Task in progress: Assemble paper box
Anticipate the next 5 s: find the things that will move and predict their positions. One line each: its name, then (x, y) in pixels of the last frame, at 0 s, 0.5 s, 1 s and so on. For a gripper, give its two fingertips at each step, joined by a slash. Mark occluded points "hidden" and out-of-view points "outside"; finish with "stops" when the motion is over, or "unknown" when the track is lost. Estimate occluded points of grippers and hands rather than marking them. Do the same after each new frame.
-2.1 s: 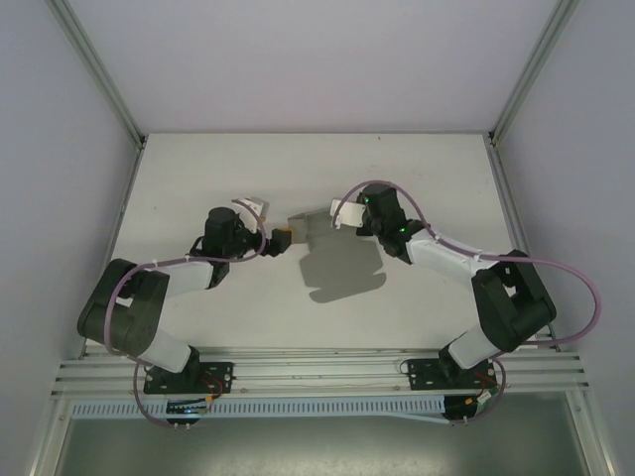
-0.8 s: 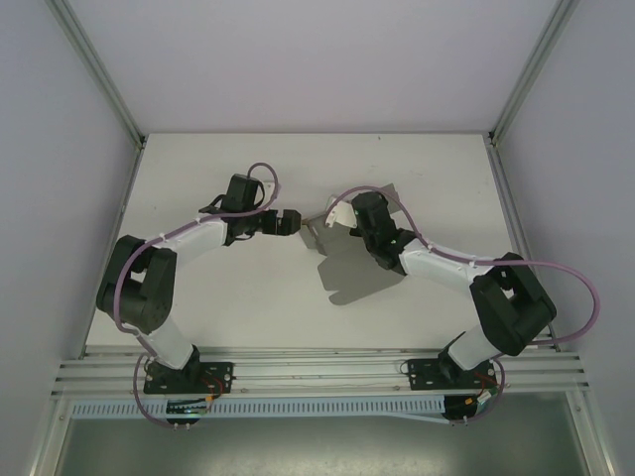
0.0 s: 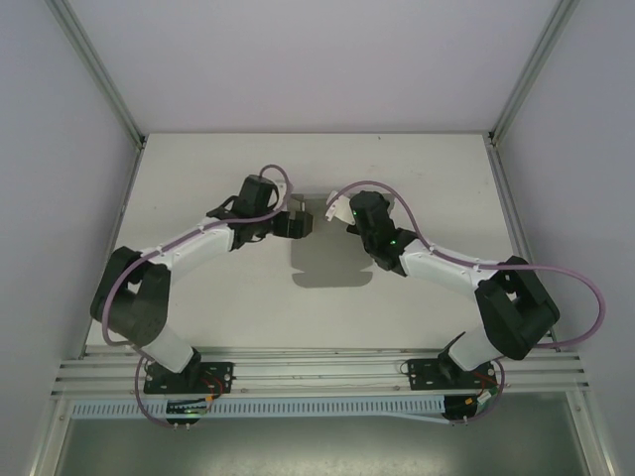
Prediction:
grey cardboard box blank: (334, 238) (325, 236) (329, 245) (331, 250) stops
robot's left gripper: (279, 214)/(309, 218) (262, 201)/(296, 201) (245, 205)/(280, 206) (262, 200)/(289, 202) (278, 214)/(303, 218) (277, 216)/(305, 218) (245, 210)/(273, 206) (256, 218)/(279, 213) (284, 237)/(300, 240) (298, 234)/(308, 239) (299, 233)/(314, 240)
robot's right gripper: (360, 194)/(361, 194) (361, 202)/(361, 202) (363, 207)/(363, 207) (357, 207)/(357, 207) (357, 206)/(357, 206) (360, 212)/(360, 212) (355, 209)/(355, 209) (354, 211)/(354, 211) (356, 210)/(356, 210) (352, 214)/(352, 214) (354, 223)/(355, 223)

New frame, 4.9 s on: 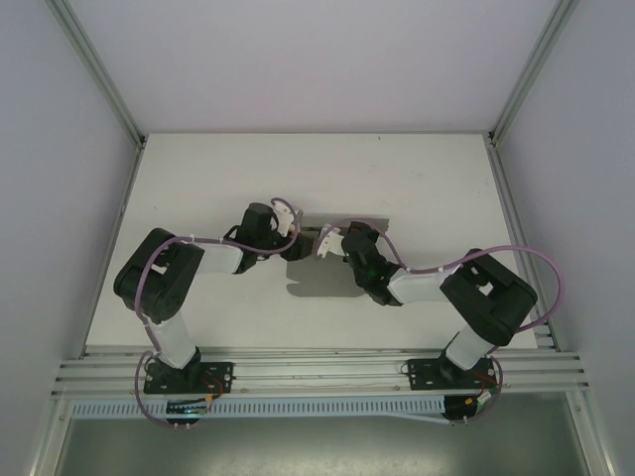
grey cardboard box blank: (331, 253) (331, 253) (331, 251) (328, 247) (325, 243) (323, 240) (320, 240) (320, 240) (319, 237) stops
robot's left gripper: (300, 231)/(314, 238) (299, 228)/(315, 237) (305, 225)/(318, 234) (309, 218)/(317, 221) (305, 213)/(310, 213) (304, 207)/(307, 207) (289, 213)/(309, 215) (298, 206)/(309, 209) (302, 206)/(303, 207) (304, 203)/(305, 203) (309, 201)/(310, 201)
robot's right gripper: (354, 222)/(354, 222) (354, 223)/(354, 223) (357, 221)/(357, 221) (357, 219)/(357, 219) (353, 217)/(353, 217) (349, 218)/(349, 218) (348, 215)/(348, 215) (347, 216)/(347, 216) (346, 215)/(346, 215) (347, 214)/(369, 193) (359, 214)/(369, 206)

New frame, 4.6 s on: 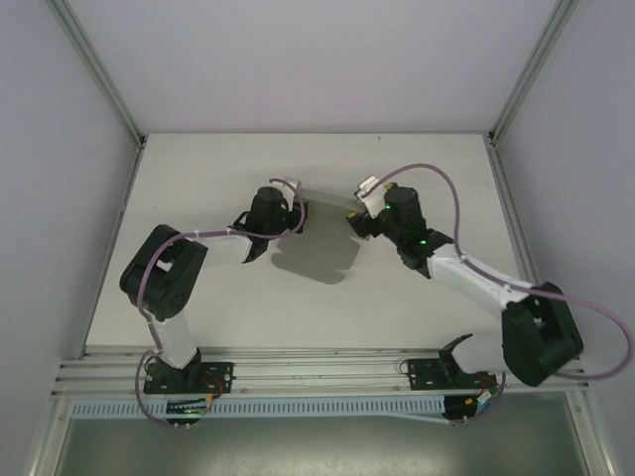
grey cardboard box blank: (320, 234) (319, 234) (318, 233) (316, 233) (307, 232) (305, 233) (306, 227) (308, 224) (312, 226) (312, 228) (311, 232)
robot's left gripper: (305, 201)/(306, 202) (309, 202)/(310, 202) (305, 203)/(306, 203) (302, 204)/(304, 204) (280, 209)/(281, 209) (283, 208)/(284, 207) (281, 207)/(282, 207) (282, 207)/(284, 206) stops
robot's right gripper: (353, 209)/(380, 188) (360, 213)/(363, 210) (355, 216)/(355, 216) (354, 217)/(355, 216) (348, 199)/(370, 183) (334, 191)/(355, 175) (318, 186)/(348, 168) (320, 179)/(355, 165) (358, 199)/(394, 184) (370, 229)/(404, 216) (352, 217)/(384, 202)

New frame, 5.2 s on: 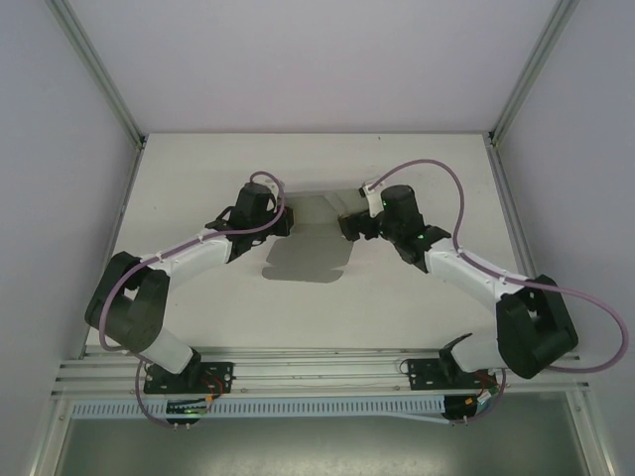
robot's right gripper: (344, 216)/(375, 200) (331, 210)/(363, 194) (369, 198)/(405, 184) (397, 196)/(430, 194) (354, 215)/(379, 204) (329, 220)/(350, 207) (327, 227)/(344, 212) (326, 227)/(343, 210) (323, 215)/(345, 202) (331, 210)/(352, 197) (321, 205)/(341, 195)

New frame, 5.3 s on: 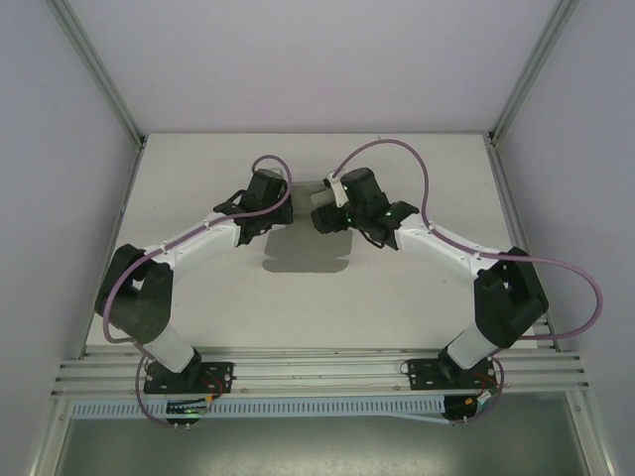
grey cardboard box blank: (309, 227) (315, 223) (318, 219) (319, 221) (319, 222) (319, 224) (320, 222) (320, 218) (320, 216) (321, 216) (325, 211)
robot's right gripper: (314, 213)/(337, 201) (321, 206)/(341, 197) (338, 192)/(344, 190) (332, 203)/(348, 195) (350, 209)/(379, 193) (369, 198)/(387, 190) (339, 213)/(351, 203) (337, 197)/(352, 190) (328, 197)/(344, 188) (330, 196)/(340, 190) (337, 186)/(345, 183)

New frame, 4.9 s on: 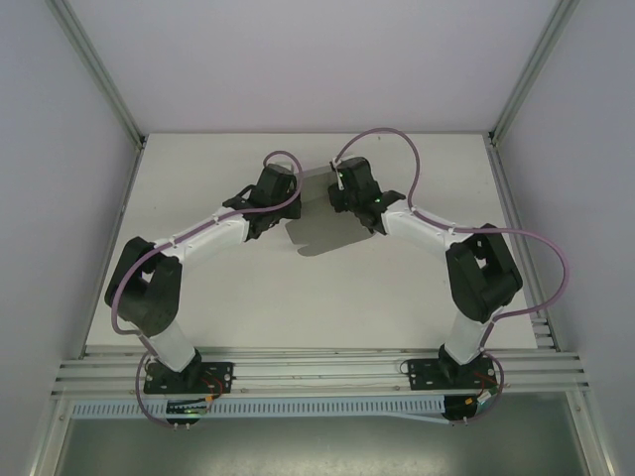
grey cardboard box blank: (325, 209) (325, 218) (330, 220) (330, 222) (329, 220) (328, 212) (328, 211) (330, 215) stops
robot's right gripper: (336, 186)/(344, 183) (336, 199)/(348, 193) (363, 201)/(380, 189) (369, 206)/(381, 196) (348, 204)/(359, 195) (338, 190)/(354, 183) (334, 194)/(347, 186) (330, 196)/(346, 185) (337, 193)/(346, 187) (347, 194)/(359, 189) (374, 193)/(382, 190)

